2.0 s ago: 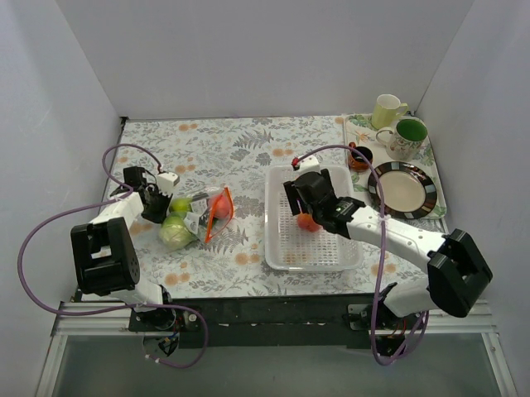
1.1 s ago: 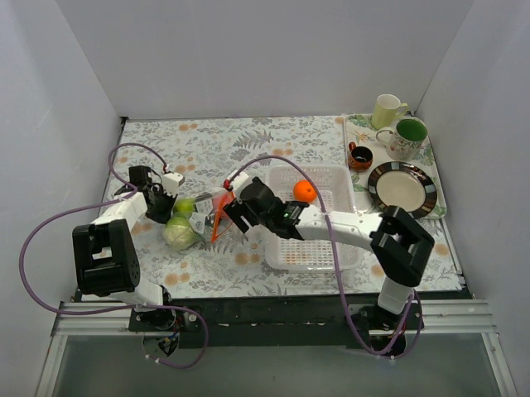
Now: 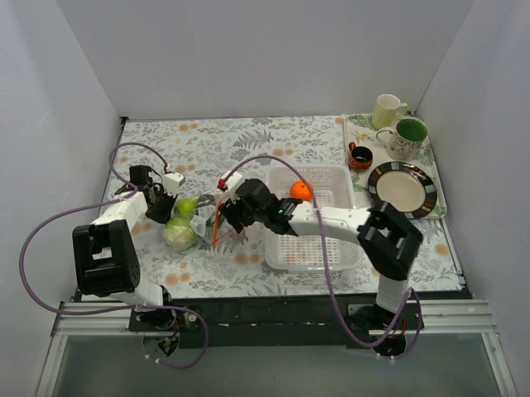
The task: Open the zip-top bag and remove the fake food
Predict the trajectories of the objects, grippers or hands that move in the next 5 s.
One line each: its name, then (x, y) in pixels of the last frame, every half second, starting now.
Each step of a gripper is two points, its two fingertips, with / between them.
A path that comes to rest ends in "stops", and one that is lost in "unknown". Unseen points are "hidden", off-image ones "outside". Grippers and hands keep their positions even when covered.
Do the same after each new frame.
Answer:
clear zip-top bag with orange zipper: (197, 218) (200, 218) (200, 218) (200, 218) (196, 220) (188, 233) (184, 239) (184, 240) (188, 229) (194, 226) (196, 227)
green fake chili pepper: (217, 218) (219, 217) (219, 217) (219, 217) hidden hidden hidden hidden (204, 233) hidden hidden
pale green fake cabbage: (180, 233) (180, 233) (180, 233) (181, 233) (180, 234) (174, 238) (170, 239) (169, 240) (174, 226) (179, 225) (179, 227)
bright green fake pear: (187, 207) (187, 207) (187, 207) (188, 207) (188, 207) (190, 215) (192, 218) (194, 218) (200, 211) stops
robot's left gripper: (169, 219)/(170, 220) (169, 219)/(170, 220) (169, 219)/(170, 220) (170, 220)/(171, 220) (170, 220)/(171, 220) (170, 220)/(171, 220) (171, 217)/(172, 218) (178, 220)/(179, 221) (173, 202)/(174, 203) (170, 206)/(171, 206) (169, 205)/(170, 205)
robot's right gripper: (229, 219)/(243, 203) (291, 180)/(313, 174) (299, 187)/(327, 179) (248, 211)/(254, 206) (218, 217)/(227, 207) (202, 258)/(211, 235) (197, 271)/(201, 246) (197, 259)/(198, 253) (207, 246)/(209, 240) (222, 244)/(226, 238) (233, 251)/(239, 242)

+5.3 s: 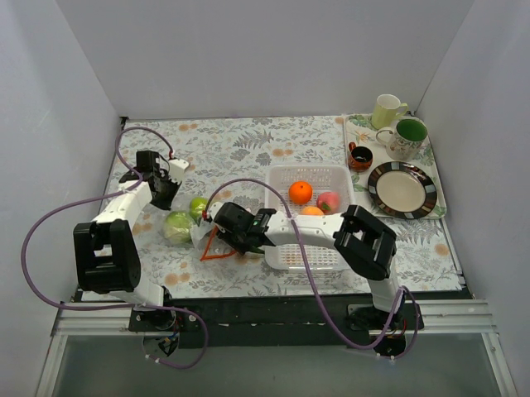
clear zip-top bag with orange zipper: (197, 227) (204, 223) (207, 222) (208, 223) (209, 223) (205, 219) (199, 216) (195, 212) (195, 212) (199, 215) (199, 215)
white plastic basket: (312, 218) (326, 218) (334, 220) (334, 223) (326, 225) (319, 225) stops
fake orange: (301, 193) (309, 192) (311, 199) (311, 204) hidden (297, 200) stops
yellow-red fake peach: (311, 218) (322, 220) (330, 221) (330, 223) (323, 226) (318, 226) (319, 225) (319, 225) (319, 225) (319, 225) hidden
green fake chili pepper: (247, 246) (283, 214) (297, 217) (303, 224) (292, 229) (285, 225) stops
pale green fake cabbage: (179, 227) (180, 229) (181, 229) (183, 230) (185, 227) (185, 219) (185, 218) (180, 213) (183, 217) (189, 223) (189, 224)
bright green fake pear: (200, 208) (202, 207) (203, 207) (204, 207) (206, 205) (208, 199) (208, 197) (203, 194) (200, 194) stops
robot's left gripper: (169, 205)/(170, 206) (171, 213)/(172, 213) (172, 211)/(173, 212) (174, 211)/(176, 212) (177, 206)/(178, 206) (175, 189)/(176, 190) (176, 179)/(177, 179) (176, 199)/(177, 199) (177, 208)/(179, 208) (176, 213)/(177, 214) (176, 214)/(177, 214)
robot's right gripper: (237, 247)/(241, 241) (253, 217)/(259, 212) (291, 194)/(298, 191) (288, 220)/(311, 210) (271, 205)/(290, 197) (248, 213)/(261, 204) (248, 240)/(251, 237) (232, 242)/(239, 236) (216, 233)/(229, 222) (233, 224)/(236, 220) (227, 218)/(231, 215)

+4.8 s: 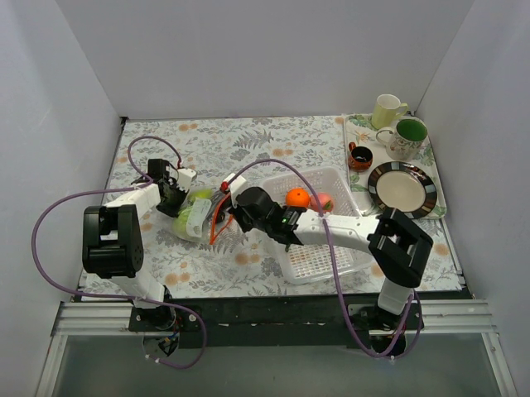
clear zip-top bag with orange zipper: (201, 215) (197, 216) (191, 215) (190, 215) (196, 221) (212, 226) (213, 225) (212, 225) (208, 225) stops
pale green fake cabbage: (189, 223) (189, 224) (187, 223) (187, 223) (195, 229) (203, 234) (202, 234) (202, 234) stops
bright green fake pear: (200, 197) (199, 198) (197, 196) (197, 195) (206, 201) (212, 207) (211, 206) (211, 206) (210, 205) stops
smooth dark brown fake fruit: (217, 215) hidden hidden hidden hidden (230, 217) (229, 217) (229, 217) (228, 217) hidden hidden
wrinkled dark purple fake fruit: (219, 201) hidden hidden hidden hidden hidden hidden hidden (330, 213) hidden hidden
robot's left gripper: (176, 213)/(177, 214) (176, 214)/(177, 215) (176, 215)/(177, 216) (175, 218)/(177, 218) (181, 224)/(182, 225) (181, 218)/(182, 219) stops
robot's right gripper: (234, 215)/(235, 214) (214, 226)/(228, 212) (201, 223)/(217, 209) (205, 223)/(220, 211) (216, 224)/(224, 217) (246, 222)/(256, 214) (292, 202)/(319, 192) (264, 210)/(267, 208) (226, 229)/(239, 216) (215, 224)/(230, 210) (217, 228)/(228, 217)

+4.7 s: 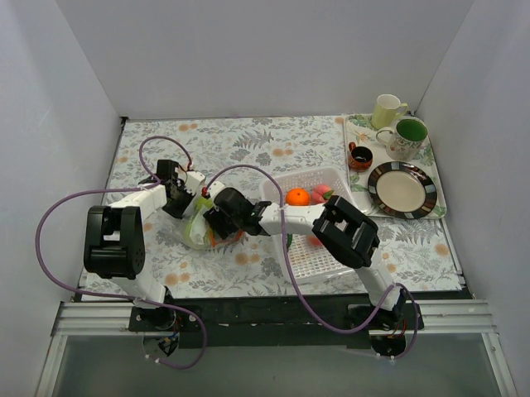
clear zip-top bag with orange zipper: (205, 223) (209, 224) (211, 224) (211, 224) (210, 225) (206, 228) (201, 235) (202, 240) (207, 238) (213, 234) (215, 234)
pale green fake cabbage: (197, 231) (199, 232) (200, 232) (200, 232) (199, 232) (197, 234) (196, 239) (201, 244) (214, 245) (246, 222) (284, 203)
bright green fake pear: (205, 204) (207, 206) (208, 206) (208, 206) (207, 206) (206, 208) (205, 212) hidden hidden (214, 219) (215, 218)
robot's left gripper: (180, 215)/(181, 215) (179, 216)/(180, 217) (180, 216)/(180, 216) (180, 216)/(181, 216) (181, 216)/(182, 216) (184, 217)/(185, 218) (185, 225)/(186, 225) (187, 229)/(188, 230) (190, 232)/(191, 232) (190, 223)/(191, 224) (188, 221)/(189, 222)
robot's right gripper: (218, 229)/(232, 215) (228, 232)/(240, 221) (273, 209)/(289, 201) (281, 216)/(307, 203) (239, 226)/(253, 213) (212, 239)/(228, 220) (197, 253)/(210, 233) (185, 253)/(199, 233) (216, 245)/(219, 242) (248, 229)/(254, 223) (289, 190)/(316, 178)

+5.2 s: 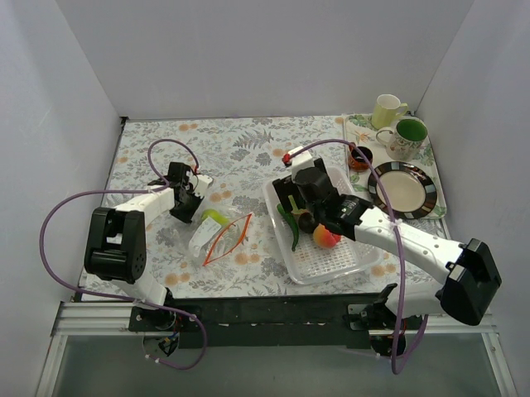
clear zip-top bag with orange zipper: (214, 234) (212, 234) (210, 233) (210, 225) (204, 224) (215, 221) (216, 220) (213, 222) (208, 219) stops
yellow-red fake peach: (326, 236) (345, 255) (345, 255) (344, 255) hidden (345, 255) stops
pale green fake cabbage: (300, 203) hidden (307, 237) (307, 224) hidden (306, 227) stops
bright green fake pear: (214, 218) (214, 218) (213, 217) (208, 213) (202, 213) (219, 215) (226, 206) (223, 204) hidden hidden hidden
robot's left gripper: (188, 220)/(189, 221) (188, 220)/(189, 220) (187, 220)/(189, 220) (188, 218)/(189, 219) (190, 215)/(191, 216) (193, 213)/(194, 214) (189, 210)/(190, 210) stops
robot's right gripper: (284, 193)/(311, 180) (239, 226)/(252, 211) (220, 235)/(232, 221) (210, 232)/(225, 211) (207, 230)/(214, 220) (222, 225)/(226, 221) (239, 217)/(239, 216) (228, 226)/(238, 213) (208, 223)/(221, 204) (199, 224)/(212, 206) (204, 226)/(215, 209)

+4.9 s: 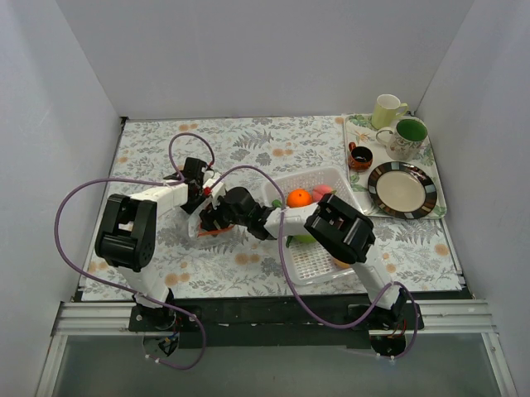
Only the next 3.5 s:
clear zip-top bag with orange zipper: (209, 218) (209, 219) (212, 220) (213, 207) (214, 195) stops
white plastic basket: (321, 225) (321, 225) (321, 225) (321, 225) (321, 225) (321, 225) (302, 213) (287, 204)
fake orange: (299, 200) (299, 200) (299, 200) (298, 201) (298, 202) (298, 203) (283, 192) (272, 180)
yellow-red fake peach: (345, 255) (346, 254) (347, 254) (347, 254) (347, 254) (346, 254) (326, 241) (310, 231)
green fake chili pepper: (285, 222) (285, 222) (285, 222) (285, 222) (285, 222) (285, 222) (270, 208) (258, 197)
pale green fake cabbage: (306, 227) (306, 227) (306, 227) (306, 227) (306, 227) (306, 227) (289, 215) (277, 206)
bright green fake pear: hidden (229, 205) (252, 192) hidden (319, 208) hidden hidden (291, 184)
smooth dark brown fake fruit: hidden hidden hidden (340, 231) (340, 231) (340, 231) (321, 219) (303, 209)
wrinkled dark purple fake fruit: hidden (333, 213) hidden hidden hidden hidden hidden (306, 194)
red fake fruit piece with green edge: (325, 193) (325, 193) (325, 193) hidden hidden hidden hidden (300, 179)
robot's left gripper: (188, 211)/(189, 211) (187, 210)/(188, 211) (187, 210)/(188, 211) (190, 191)/(191, 192) (179, 164)/(205, 174) (186, 163)/(212, 170) (187, 182)/(212, 188) (185, 186)/(211, 193)
robot's right gripper: (201, 225)/(213, 208) (218, 219)/(232, 202) (242, 216)/(258, 198) (296, 193)/(318, 182) (299, 196)/(326, 184) (289, 214)/(289, 214) (264, 187)/(264, 187) (237, 157)/(254, 148)

